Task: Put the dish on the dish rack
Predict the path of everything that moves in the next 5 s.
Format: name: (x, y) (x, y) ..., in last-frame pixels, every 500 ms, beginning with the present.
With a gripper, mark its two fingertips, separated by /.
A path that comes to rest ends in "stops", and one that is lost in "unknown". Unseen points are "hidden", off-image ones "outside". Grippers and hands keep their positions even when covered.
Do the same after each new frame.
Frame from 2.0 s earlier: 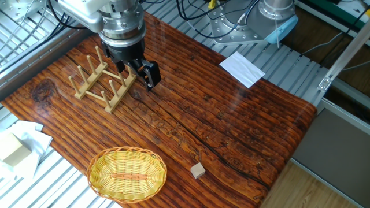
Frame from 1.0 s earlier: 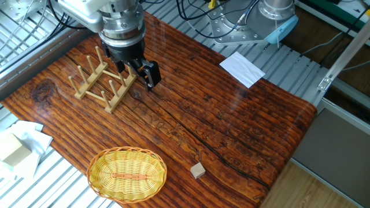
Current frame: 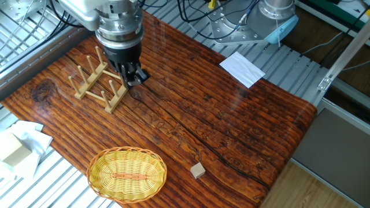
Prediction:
gripper: (129, 85)/(129, 85) (128, 88)/(128, 88) (131, 90)/(131, 90) (134, 91)/(134, 91) (133, 95)/(132, 95) (134, 104)/(133, 104) (135, 114)/(135, 113) (132, 119)/(132, 119) (131, 121)/(130, 121) (129, 126)/(129, 126) (121, 133)/(120, 133)

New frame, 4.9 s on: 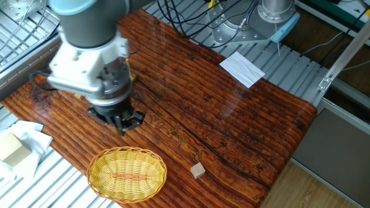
gripper: (124, 131)/(123, 131) (112, 137)/(112, 137) (107, 141)/(106, 141) (101, 143)/(101, 143) (93, 145)/(92, 145) (89, 149)/(89, 149) (88, 153)/(88, 152) (84, 154)/(84, 154) (80, 151)/(80, 151) (78, 146)/(78, 146) (80, 150)/(79, 150)

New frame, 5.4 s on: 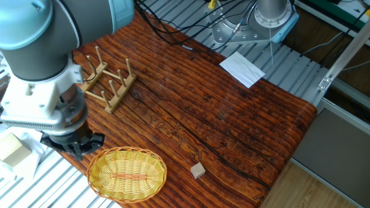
gripper: (85, 156)/(78, 156) (87, 164)/(71, 164) (89, 169)/(63, 172) (94, 167)/(67, 170) (100, 164)/(76, 167) (100, 162)/(78, 165) (100, 160)/(78, 164) (99, 159)/(77, 162) (97, 166)/(76, 168) (97, 173)/(77, 175) (97, 175)/(79, 177)

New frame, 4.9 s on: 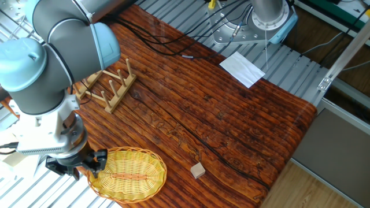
yellow woven basket dish: (127, 174) (127, 174) (127, 174) (129, 176) (128, 173) (123, 167) (112, 153) (97, 136) (79, 119) (54, 104) (39, 98)
gripper: (97, 175)/(79, 177) (98, 176)/(82, 178) (91, 178)/(91, 178) (93, 176)/(93, 176) (90, 170)/(90, 170) (84, 160)/(84, 160) (75, 144)/(75, 144) (66, 125)/(65, 125) (49, 101)/(49, 101) (18, 84)/(17, 84) (1, 75)/outside

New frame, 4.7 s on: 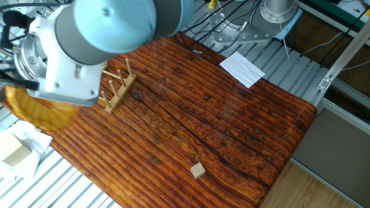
yellow woven basket dish: (43, 101) (36, 96) (46, 95) (65, 101) (81, 107) (87, 107) (73, 100) (69, 97) (70, 97) (73, 95) (76, 87)
gripper: (12, 81)/(11, 81) (1, 75)/outside outside (31, 84)/(30, 84) (52, 91)/(52, 91) (58, 92)/(57, 92) (47, 86)/(46, 85) (37, 81)/(37, 81) (41, 88)/(41, 88) (43, 85)/(42, 85) (50, 71)/(50, 71)

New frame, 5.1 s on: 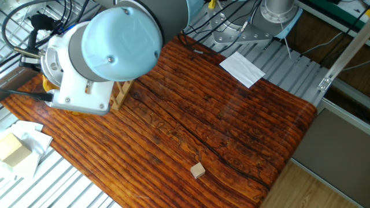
yellow woven basket dish: (75, 86) (70, 81) (76, 81) (85, 83) (95, 93) (105, 103) (143, 127) (155, 139) (153, 142) (147, 143) (139, 147)
gripper: (48, 70)/(47, 70) (40, 65)/(40, 65) (49, 63)/(49, 63) (60, 63)/(60, 63) (51, 67)/(51, 67) (76, 82)/(75, 82) (121, 108)/(121, 108) (127, 123)/(127, 123) (121, 128)/(121, 128) (117, 130)/(103, 132) (102, 138)/(95, 140)

